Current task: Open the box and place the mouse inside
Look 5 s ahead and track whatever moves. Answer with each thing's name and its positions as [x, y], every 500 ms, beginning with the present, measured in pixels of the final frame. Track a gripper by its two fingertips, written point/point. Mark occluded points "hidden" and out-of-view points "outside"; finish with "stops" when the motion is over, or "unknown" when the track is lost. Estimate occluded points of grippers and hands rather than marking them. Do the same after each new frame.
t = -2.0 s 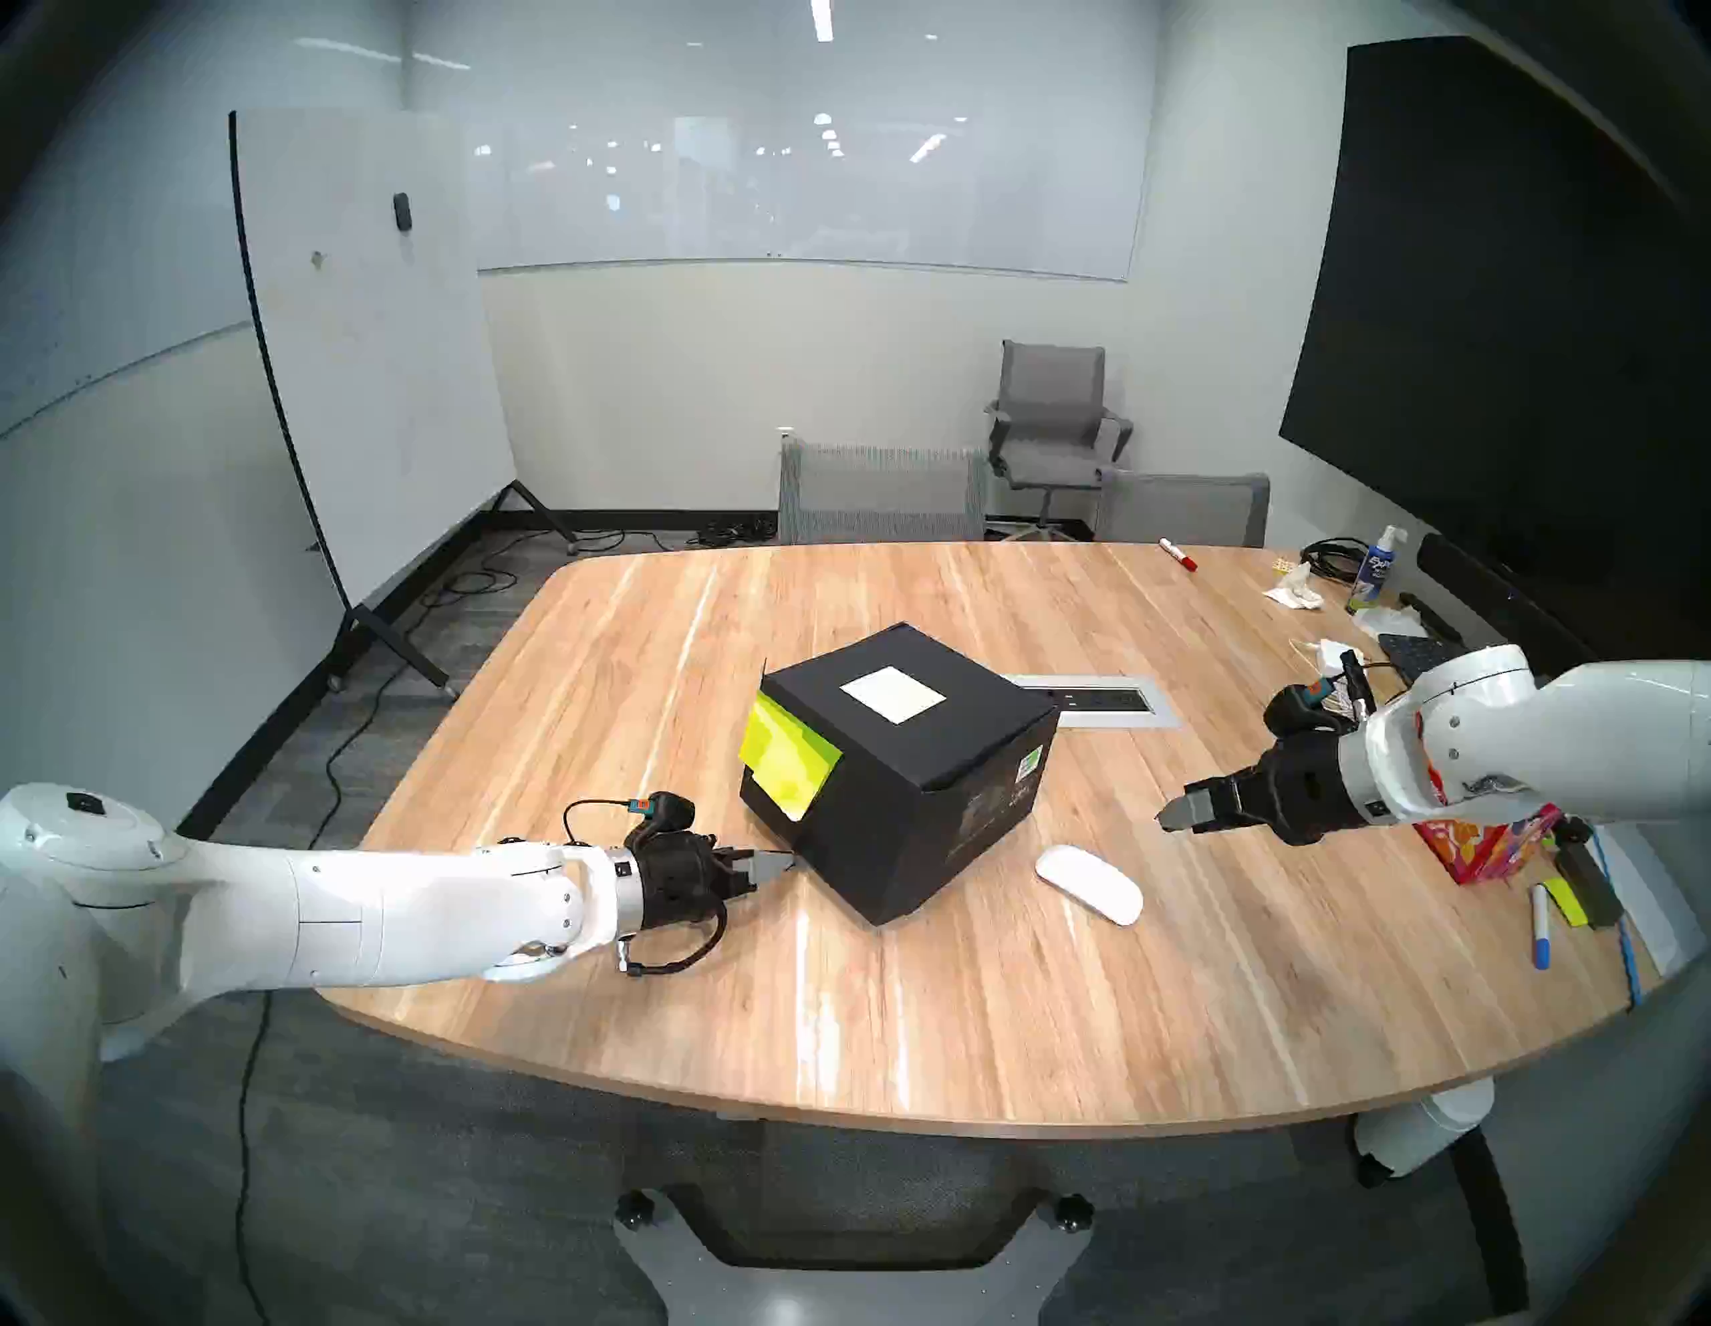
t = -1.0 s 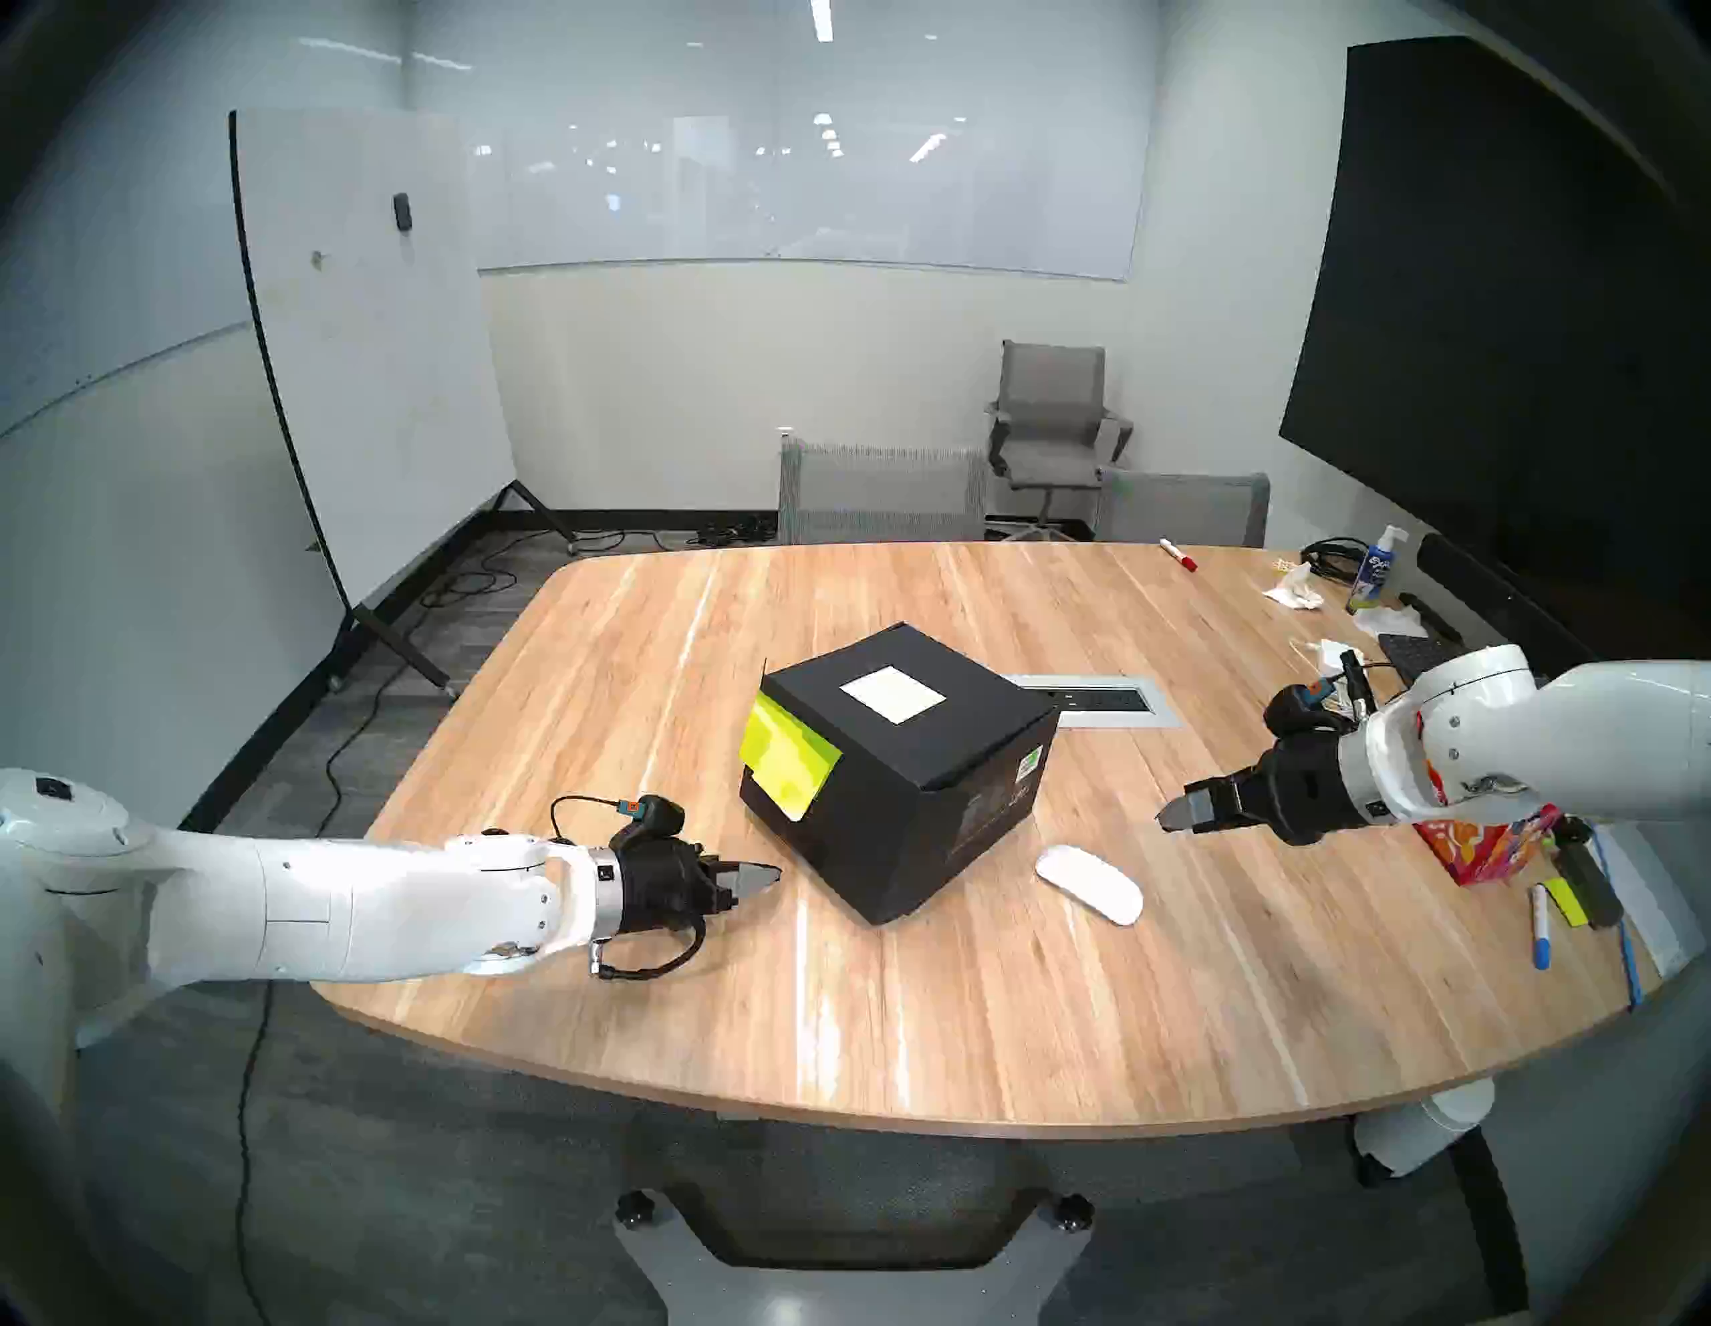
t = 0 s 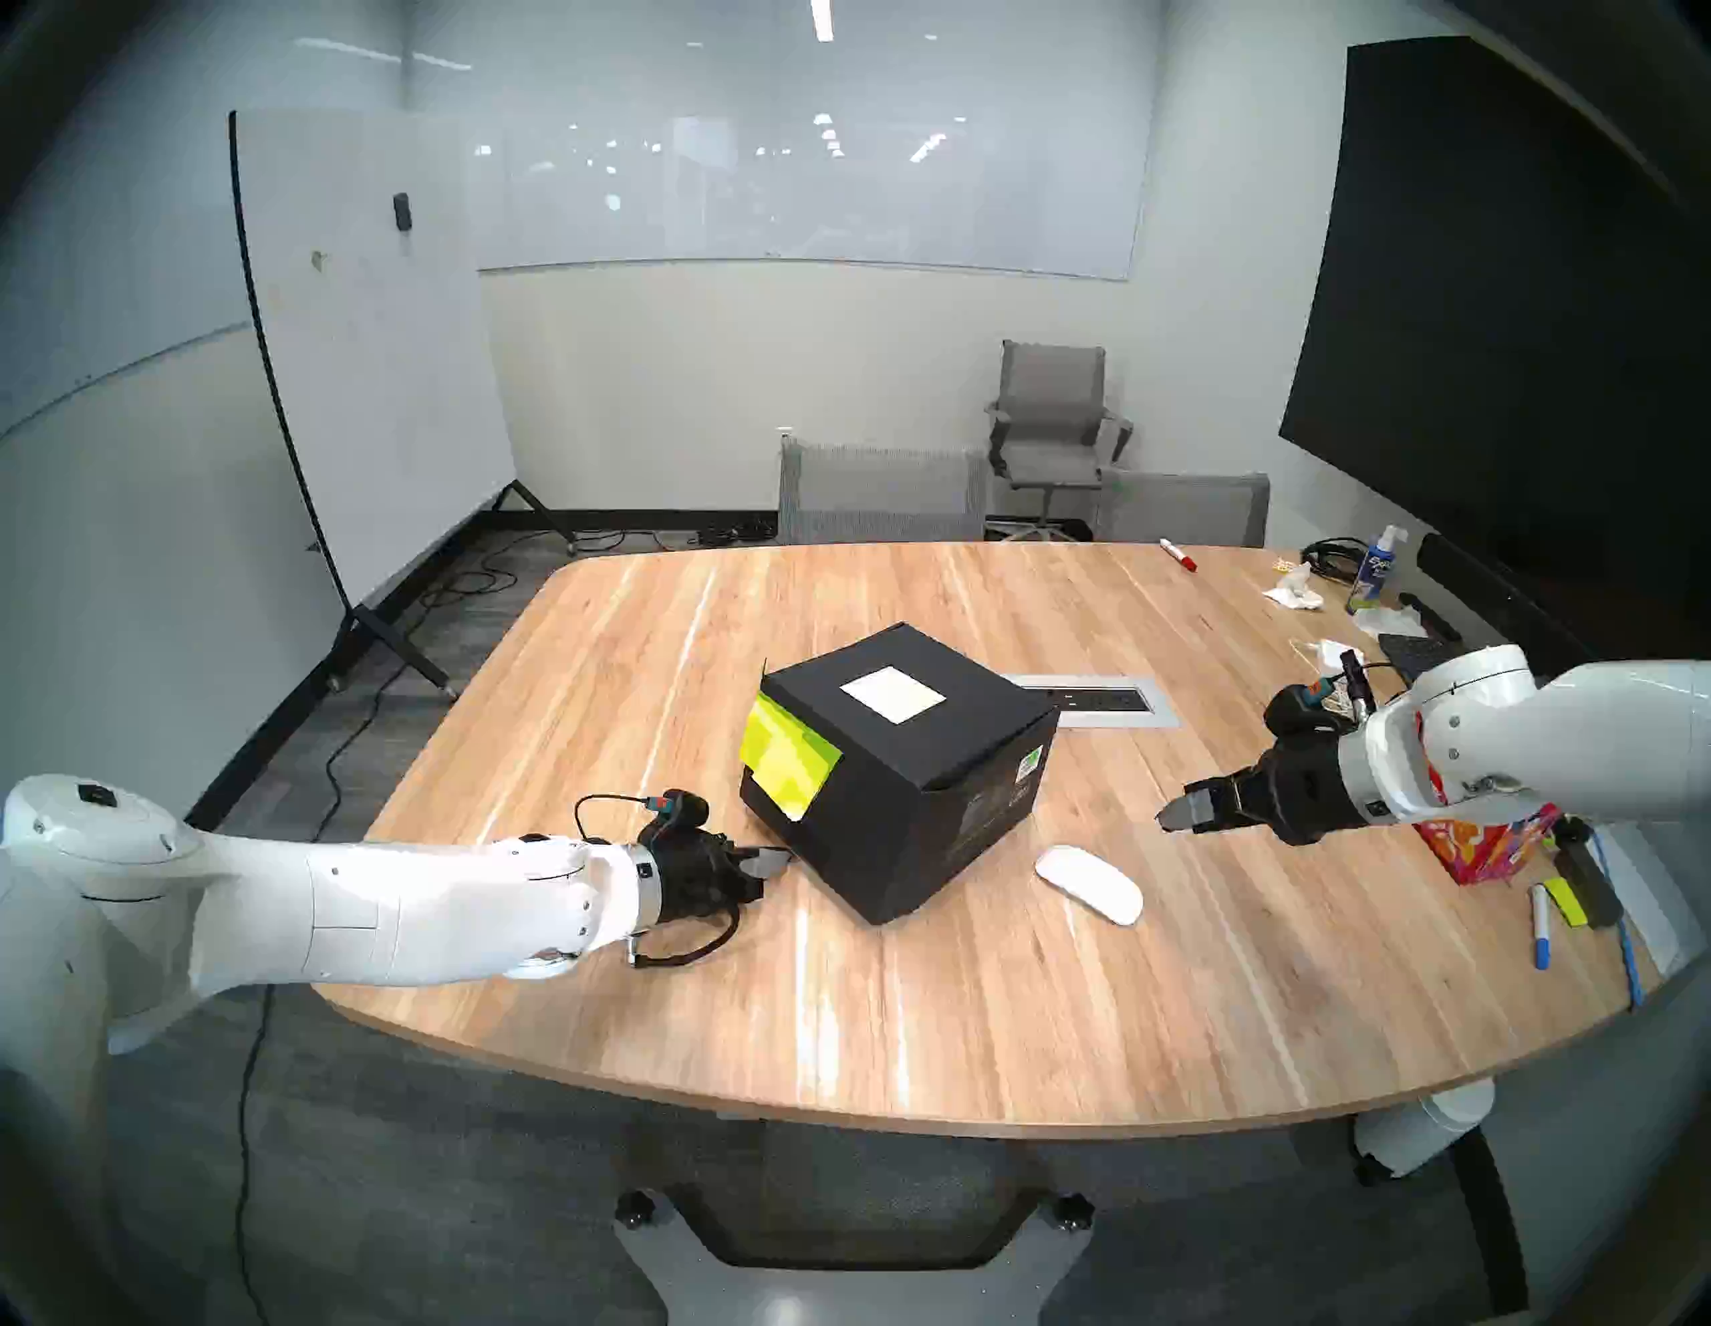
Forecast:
robot's left gripper: [789, 850]/[791, 851] [796, 848]/[797, 849] [795, 839]/[797, 839] [802, 841]/[803, 841] [796, 840]/[797, 840] [797, 834]/[798, 834] [804, 821]/[805, 821] [810, 808]/[811, 808] [813, 796]/[814, 796] [827, 777]/[829, 777] [839, 757]/[841, 757]

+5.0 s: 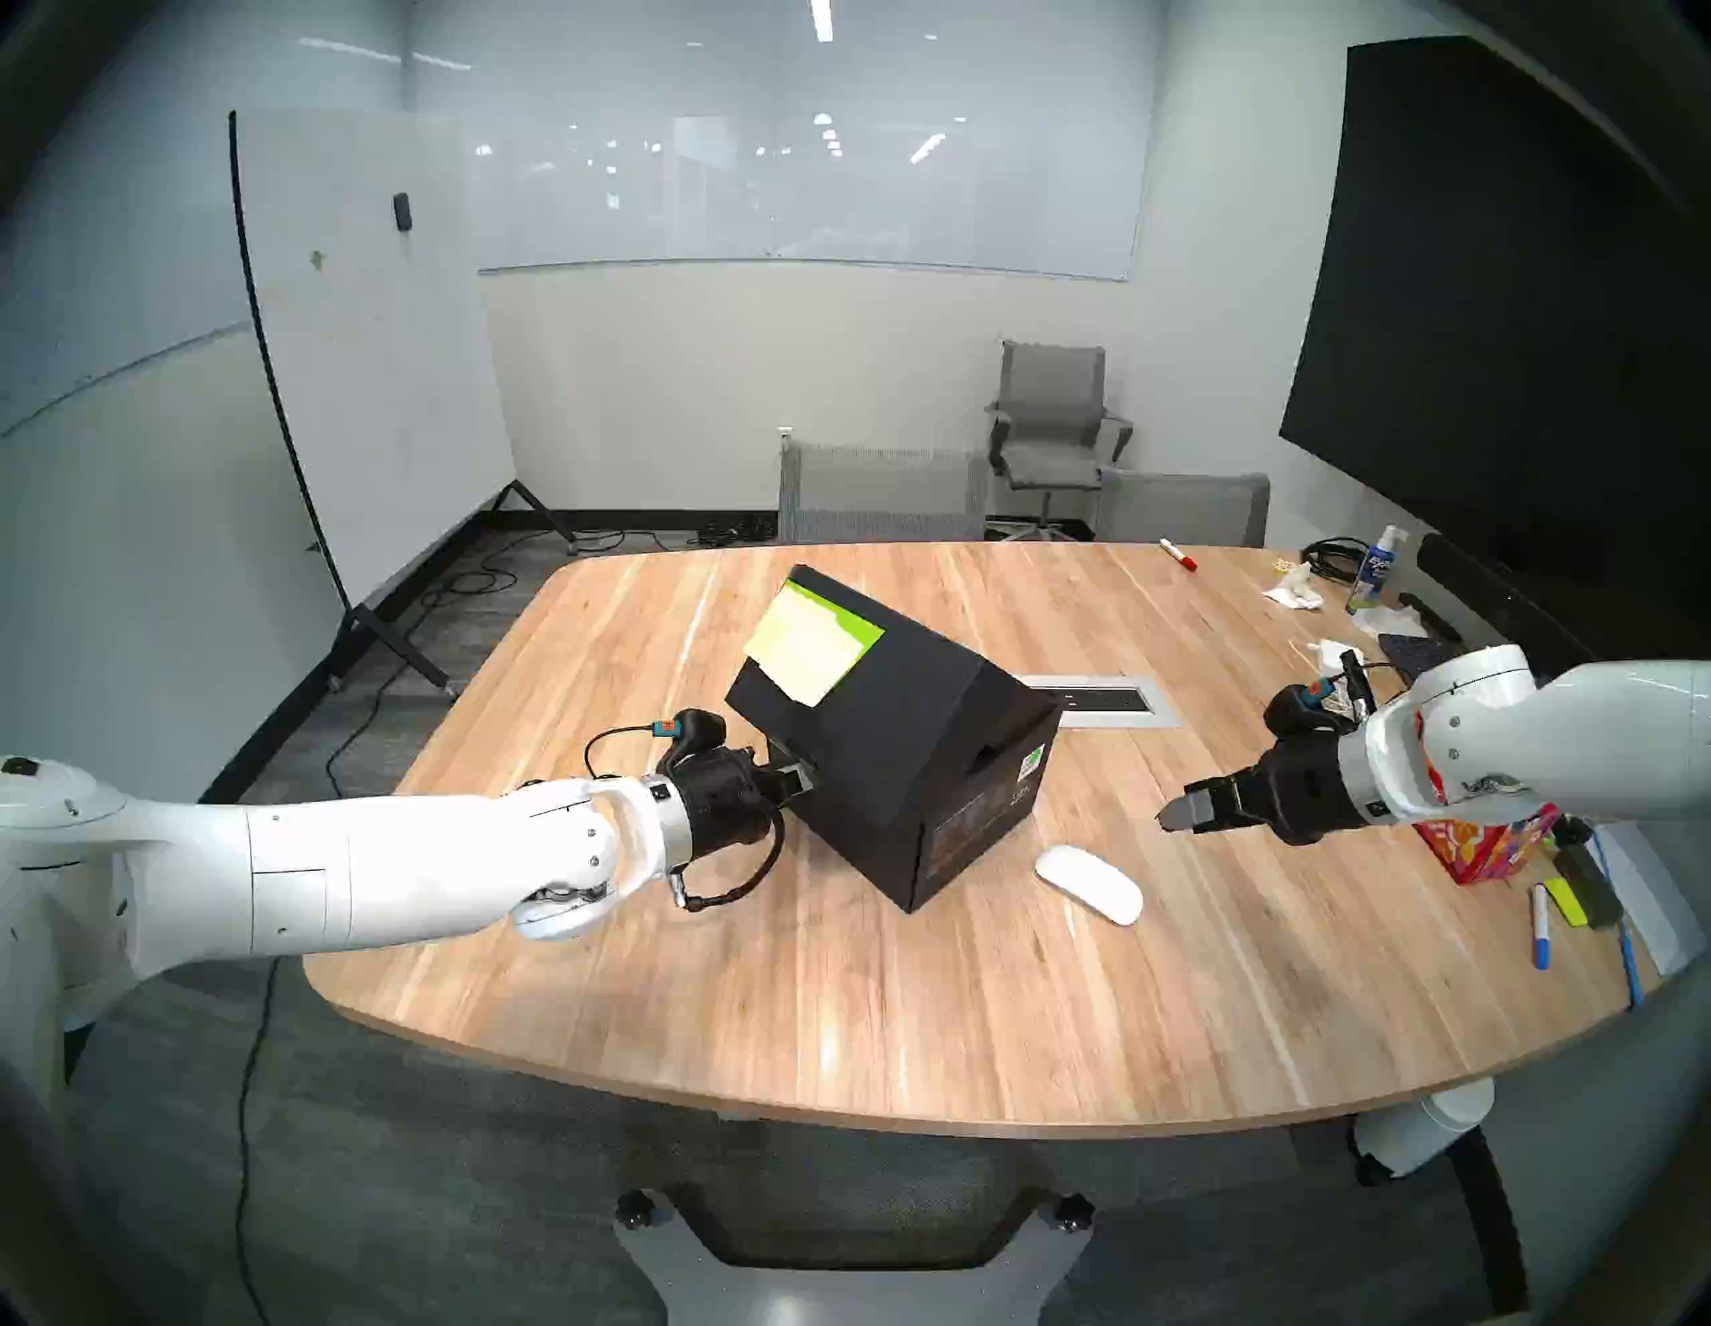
black cardboard box with hinged lid: [896, 732] [899, 723] [904, 711] [912, 698] [921, 687] [922, 684] [930, 682] [936, 682] [945, 678] stops
robot's left gripper: [839, 757]/[841, 757] [844, 725]/[846, 724] [859, 705]/[861, 704] [895, 680]/[898, 679] [952, 656]/[954, 655] [1015, 642]/[1017, 641] [1060, 628]/[1063, 627] [1101, 620]/[1104, 619] [1118, 583]/[1121, 582] [1136, 566]/[1139, 565] [1148, 565]/[1151, 564]

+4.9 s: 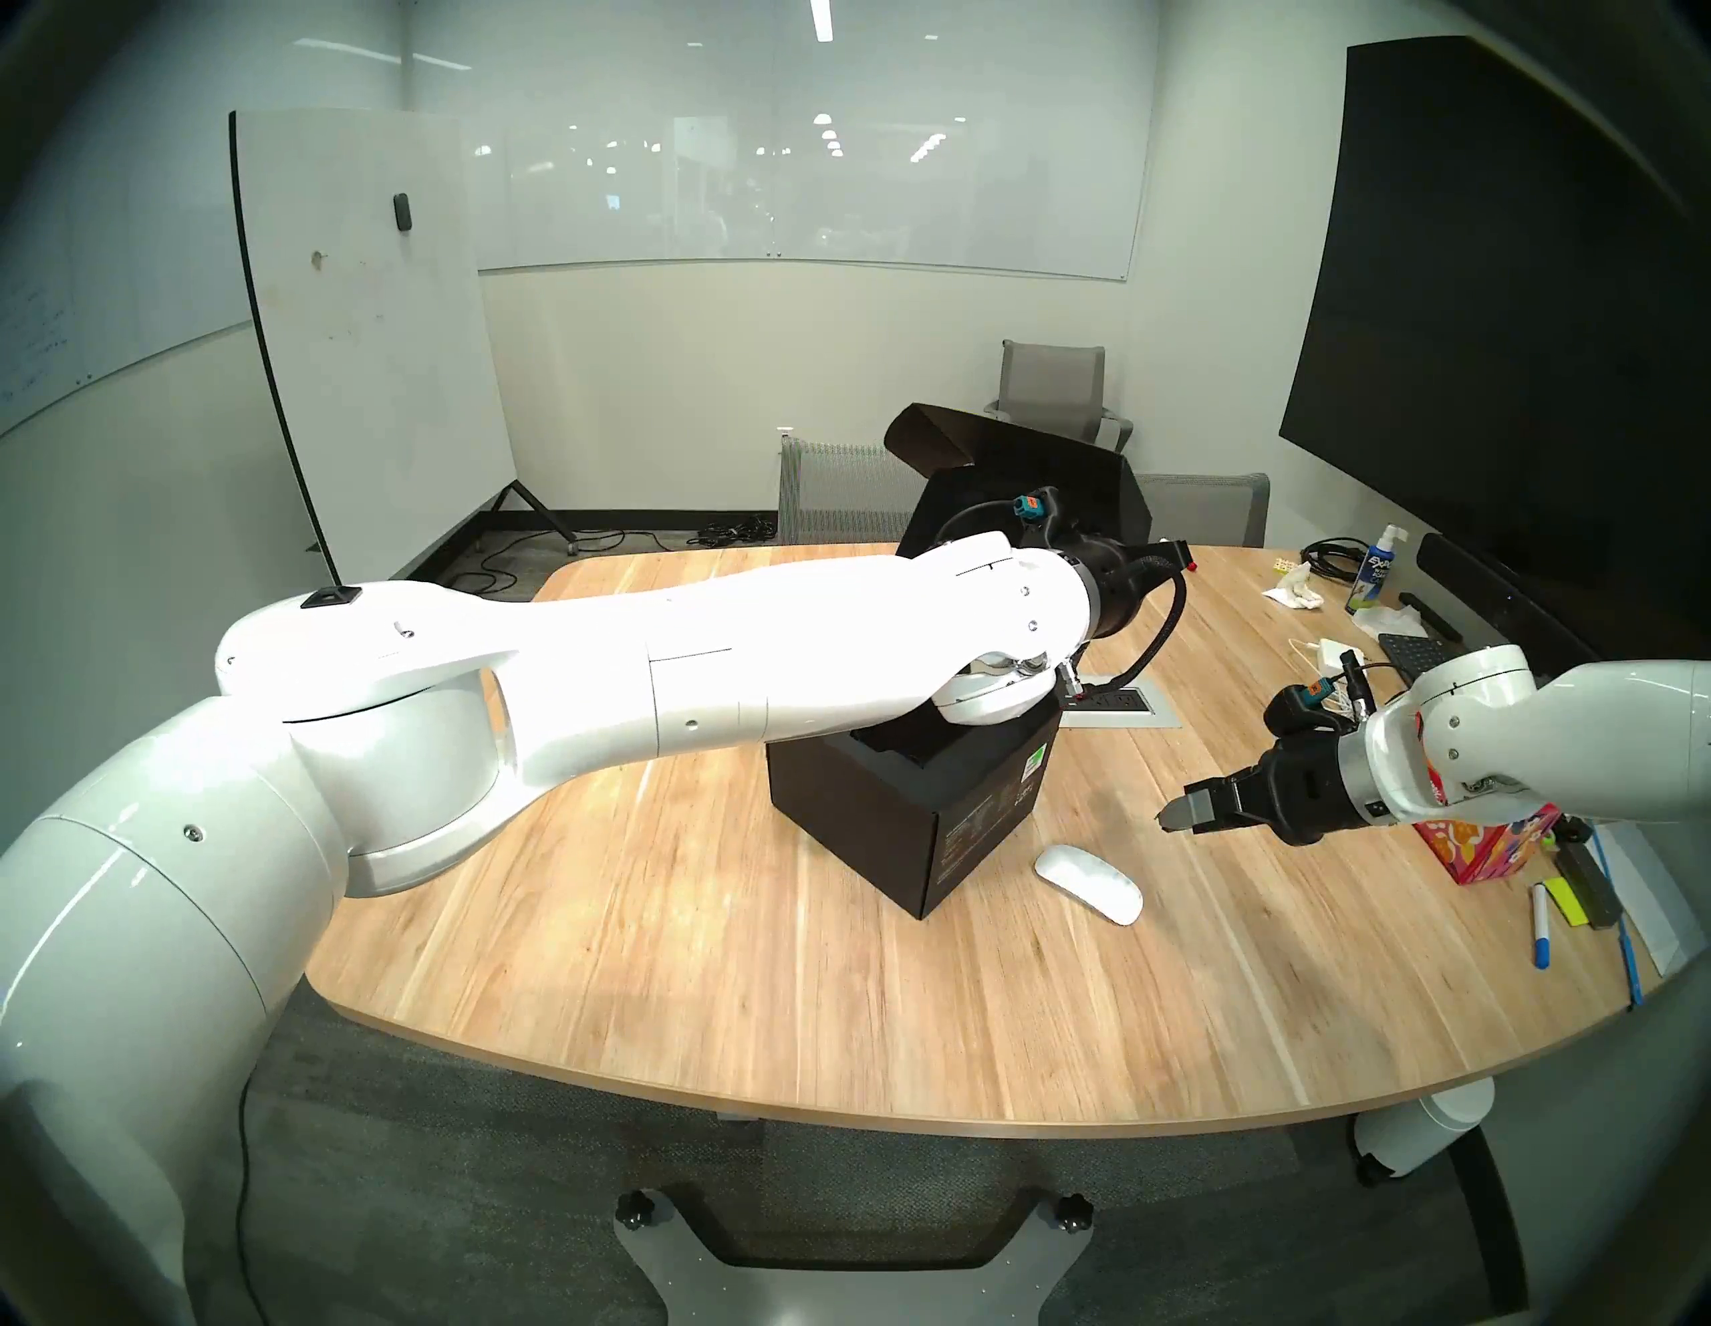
black cardboard box with hinged lid: [952, 668] [943, 696] [933, 724] [928, 741] stops
robot's left gripper: [1148, 563]/[1151, 562] [1148, 561]/[1151, 560] [1081, 561]/[1083, 560] [965, 580]/[967, 579] [833, 601]/[835, 601] [728, 607]/[729, 606] [646, 647]/[647, 647] [598, 647]/[598, 647] [576, 668]/[576, 668] [571, 704]/[571, 705] [578, 711]/[578, 712]

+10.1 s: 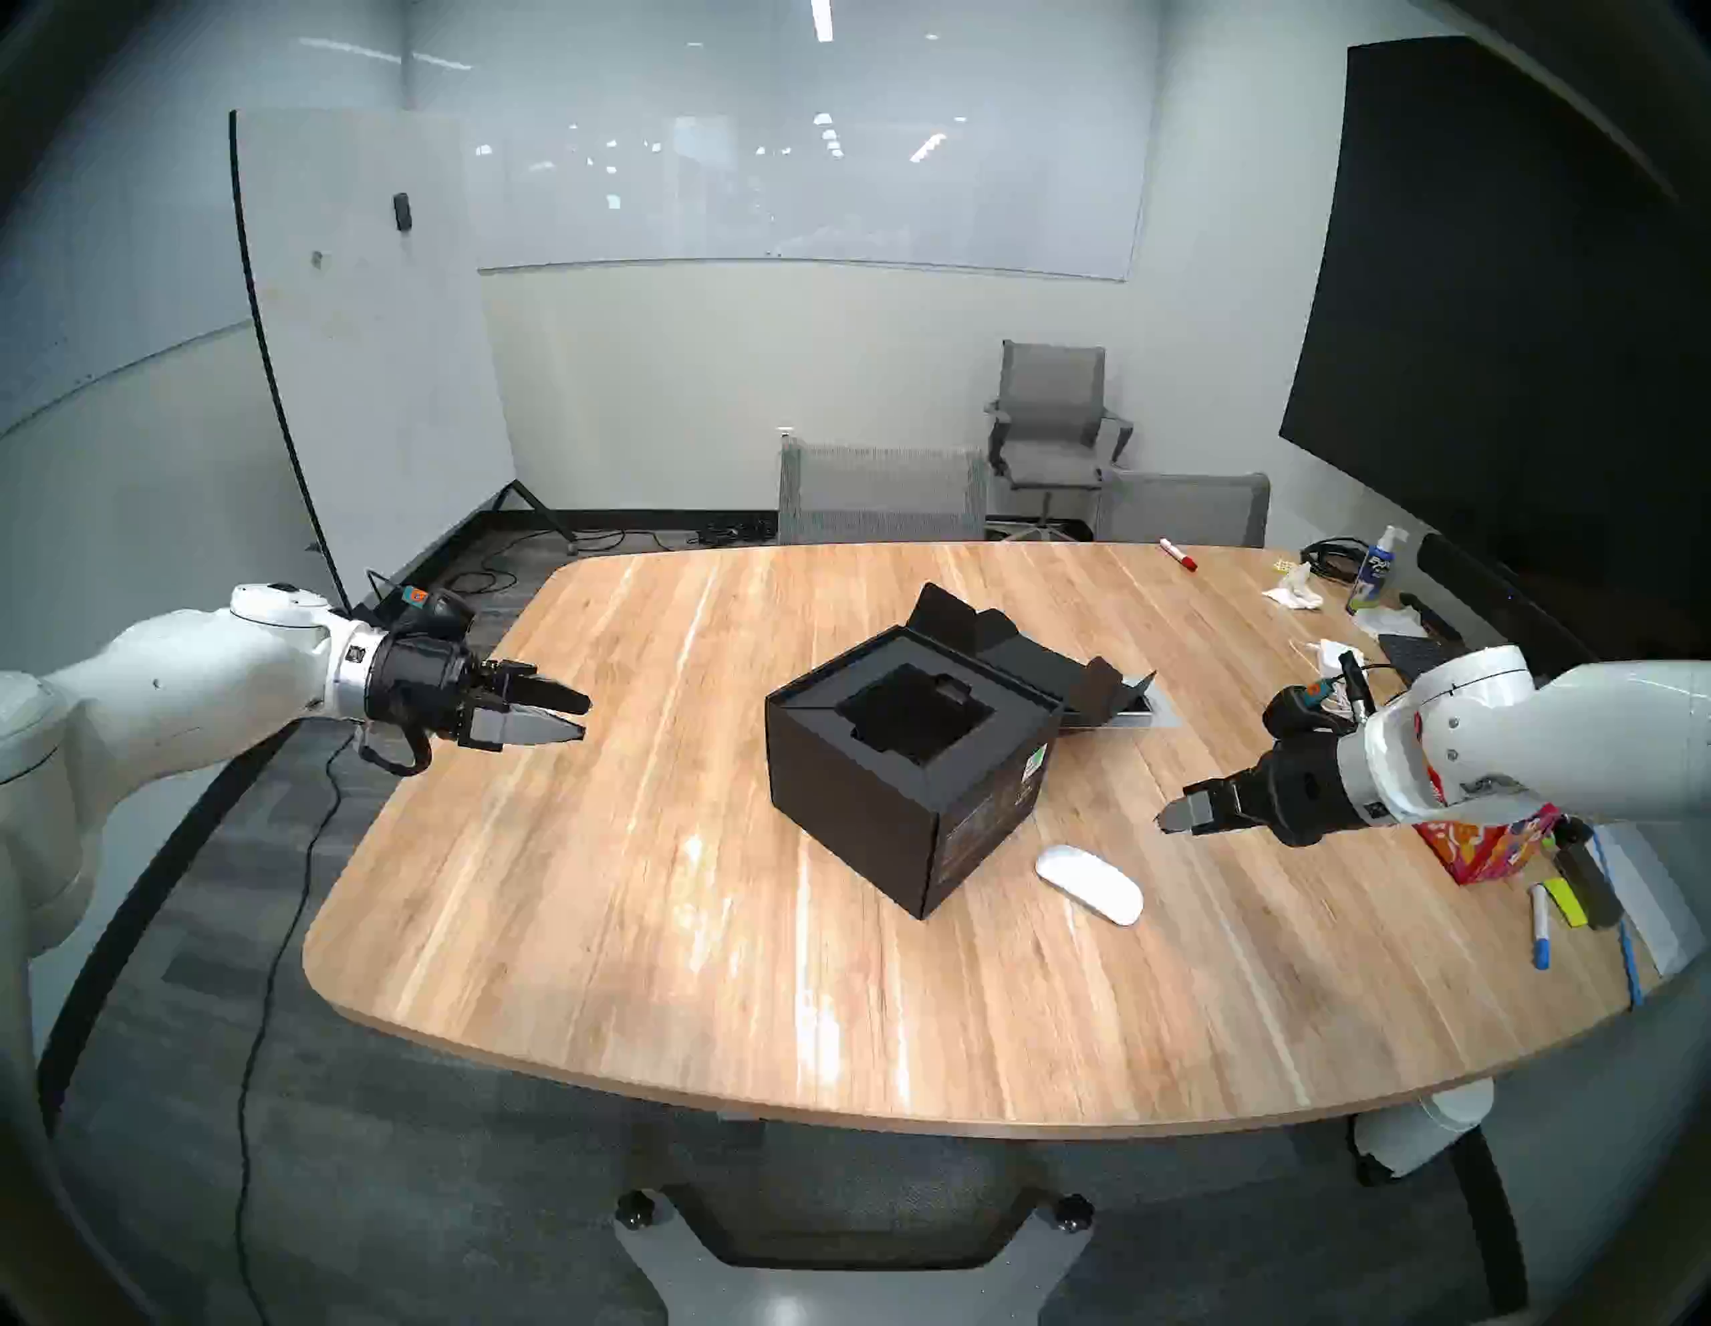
robot's right gripper: [1214, 822]/[1157, 825] [1215, 825]/[1159, 829] [1212, 844]/[1158, 859] [1213, 855]/[1166, 882] [1198, 834]/[1157, 867] [1155, 837]/[1126, 873] [1137, 850]/[1110, 886] [1127, 857]/[1101, 894] [1121, 856]/[1093, 894] stops

